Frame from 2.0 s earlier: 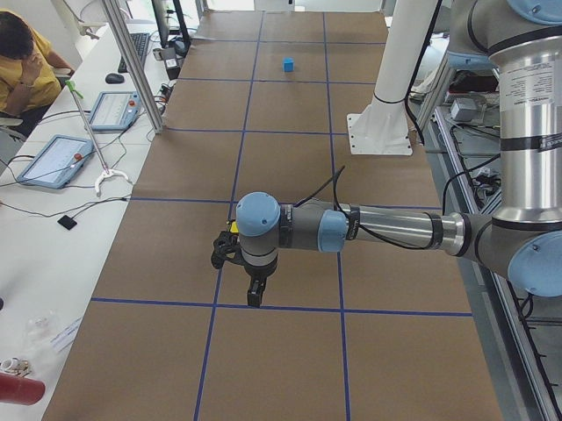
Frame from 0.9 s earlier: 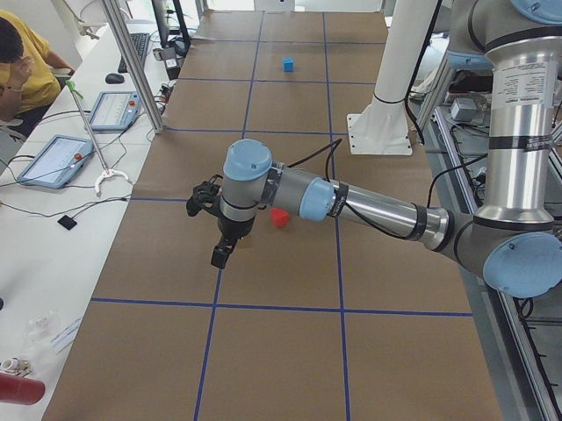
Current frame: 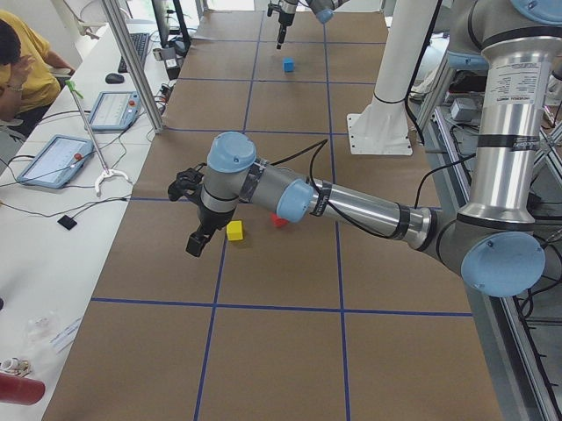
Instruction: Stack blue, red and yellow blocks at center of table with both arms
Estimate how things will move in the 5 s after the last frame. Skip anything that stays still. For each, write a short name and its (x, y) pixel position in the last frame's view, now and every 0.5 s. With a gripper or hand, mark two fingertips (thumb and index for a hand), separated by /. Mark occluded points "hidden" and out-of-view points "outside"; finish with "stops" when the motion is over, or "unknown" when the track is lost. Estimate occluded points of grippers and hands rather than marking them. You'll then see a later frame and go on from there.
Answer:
blue block: (288, 65) (288, 65) (288, 65) (283, 68) (275, 74) (267, 82) (262, 106) (265, 115) (270, 122) (274, 128) (274, 128)
hand on the left: (18, 60)/(29, 55) (16, 60)/(27, 55) (15, 60)/(25, 55) (18, 62)/(27, 58) (22, 67)/(31, 64) (27, 70)/(35, 69) (31, 69)/(42, 70) (26, 68)/(37, 67) (20, 66)/(30, 64) (16, 65)/(25, 61) (24, 68)/(34, 66)
robot's left gripper: (196, 254)/(217, 230) (197, 254)/(217, 230) (197, 254)/(218, 230) (198, 255)/(218, 231) (198, 256)/(219, 232) (199, 257)/(219, 232) (199, 259)/(219, 235) (201, 265)/(220, 240) (202, 265)/(221, 240) (201, 265)/(221, 239) (196, 246)/(215, 222)
robot's right gripper: (279, 51)/(279, 44) (287, 64)/(287, 56) (291, 67)/(290, 59) (291, 71)/(290, 64) (286, 74)/(285, 70) (268, 87)/(268, 82) (263, 115)/(265, 109) (273, 133)/(274, 126) (275, 133)/(276, 126) (267, 129)/(270, 118) (235, 86)/(240, 77)

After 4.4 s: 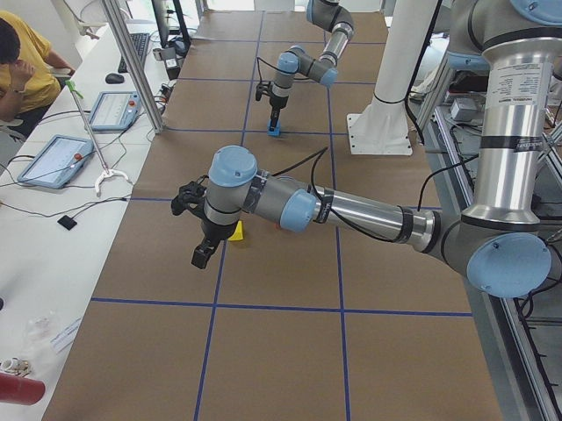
hand on the left: (15, 64)/(24, 60) (23, 67)/(33, 65) (31, 71)/(42, 69) (30, 70)/(40, 67) (22, 66)/(30, 61) (15, 62)/(19, 55) stops
robot's left gripper: (202, 265)/(221, 240) (195, 251)/(215, 227) (213, 219)/(230, 198) (240, 205)/(257, 188) (258, 208)/(277, 196) (270, 211)/(290, 201) (274, 212)/(294, 202) (275, 212)/(295, 201) (271, 216)/(290, 205) (269, 220)/(289, 209) (267, 223)/(285, 213)
robot's right gripper: (270, 131)/(272, 121) (240, 96)/(244, 86) (231, 40)/(232, 32) (249, 19)/(246, 12) (258, 11)/(255, 4) stops

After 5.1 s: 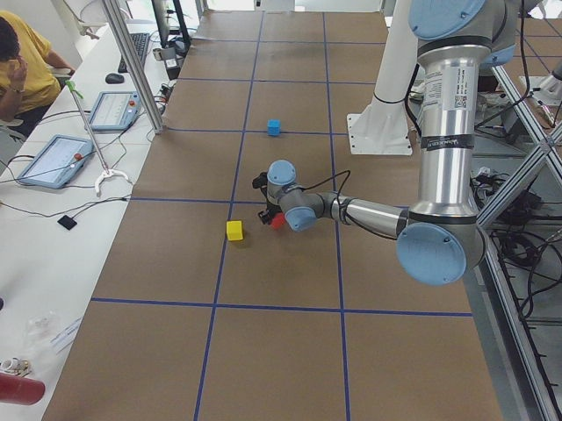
red block: (278, 220) (271, 184) (264, 148) (266, 122) (273, 108) (275, 112) (274, 114) stops
hand on the left: (12, 61)/(18, 55) (12, 61)/(18, 55) (12, 61)/(18, 55) (11, 62)/(17, 55) (12, 62)/(17, 56) (15, 63)/(19, 57) (22, 65)/(27, 59) (22, 65)/(26, 60) (22, 66)/(27, 61) (24, 66)/(30, 64) (36, 65)/(42, 65)
robot's left gripper: (267, 223)/(284, 214) (269, 207)/(279, 199) (259, 159)/(263, 148) (269, 120)/(270, 110) (274, 115)/(275, 107) (274, 119)/(275, 111) (273, 121)/(275, 114) (272, 123)/(274, 115) (272, 123)/(274, 115) (271, 123)/(272, 115) (269, 123)/(273, 111)

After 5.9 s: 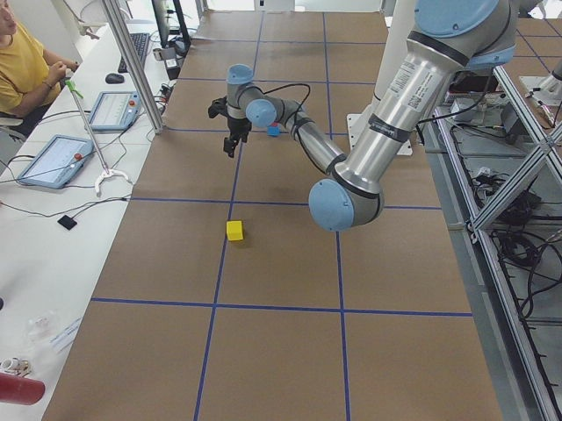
yellow block: (234, 231) (234, 231) (234, 231) (234, 231) (234, 231) (233, 209) (232, 186) (241, 125) (253, 107) (266, 105) (268, 105)
hand on the left: (60, 62)/(66, 66) (67, 61)/(75, 63) (73, 60)/(83, 60) (72, 59)/(83, 58) (69, 54)/(83, 52) (67, 52)/(80, 48) stops
hand on the right: (73, 64)/(78, 68) (74, 57)/(81, 61) (76, 51)/(85, 54) (76, 48)/(87, 53) (70, 38)/(86, 41) (65, 36)/(81, 37) (59, 34)/(75, 33) stops
robot's left gripper: (227, 168)/(240, 153) (225, 205)/(231, 186) (223, 230)/(226, 211) (221, 239)/(224, 219) (229, 240)/(232, 220) (232, 238)/(234, 224) (230, 202)/(232, 191) (235, 129)/(237, 120) (256, 98)/(258, 90) (265, 109)/(267, 102) (266, 111)/(267, 104)

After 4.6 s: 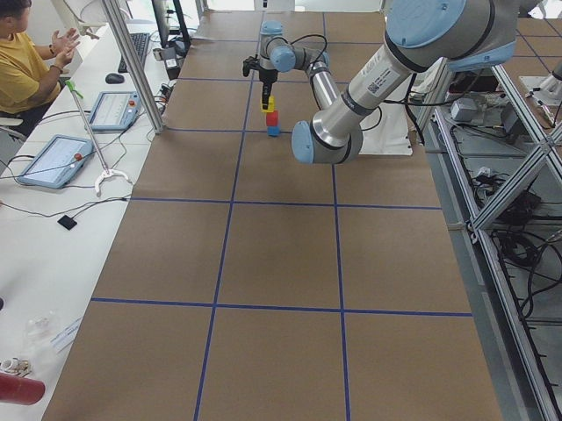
hand on the left: (64, 49)/(77, 44) (65, 50)/(79, 45) (66, 51)/(80, 46) (68, 51)/(81, 48) (69, 51)/(82, 50) (65, 49)/(77, 49) (38, 38)/(44, 37) (35, 39)/(42, 38) (32, 40)/(39, 38) (35, 43)/(42, 42) (40, 46)/(48, 47)
hand on the right: (57, 31)/(75, 29) (58, 33)/(76, 32) (59, 35)/(77, 35) (64, 38)/(80, 39) (68, 41)/(83, 43) (72, 47)/(85, 50) (74, 65)/(79, 69) (71, 68)/(76, 71) (68, 70)/(74, 74) (64, 65)/(69, 69) (58, 57)/(63, 61)

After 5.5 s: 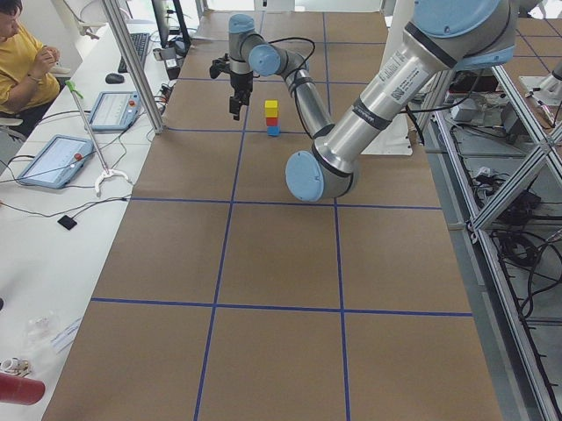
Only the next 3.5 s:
hand on the left: (46, 49)/(54, 52) (42, 49)/(51, 53) (41, 53)/(50, 58) (51, 80)/(59, 87) (54, 87)/(63, 94) (53, 84)/(62, 90) (42, 60)/(49, 60) (26, 23)/(29, 18)
hand on the right: (52, 49)/(58, 54) (60, 58)/(67, 62) (67, 66)/(75, 70) (71, 67)/(78, 71) stops
robot's left gripper: (236, 122)/(246, 108) (194, 194)/(214, 175) (224, 280)/(240, 253) (253, 311)/(261, 280) (249, 308)/(258, 277) (248, 309)/(257, 278) stops
robot's right gripper: (267, 10)/(265, 4) (273, 10)/(272, 3) (278, 10)/(277, 3) stops

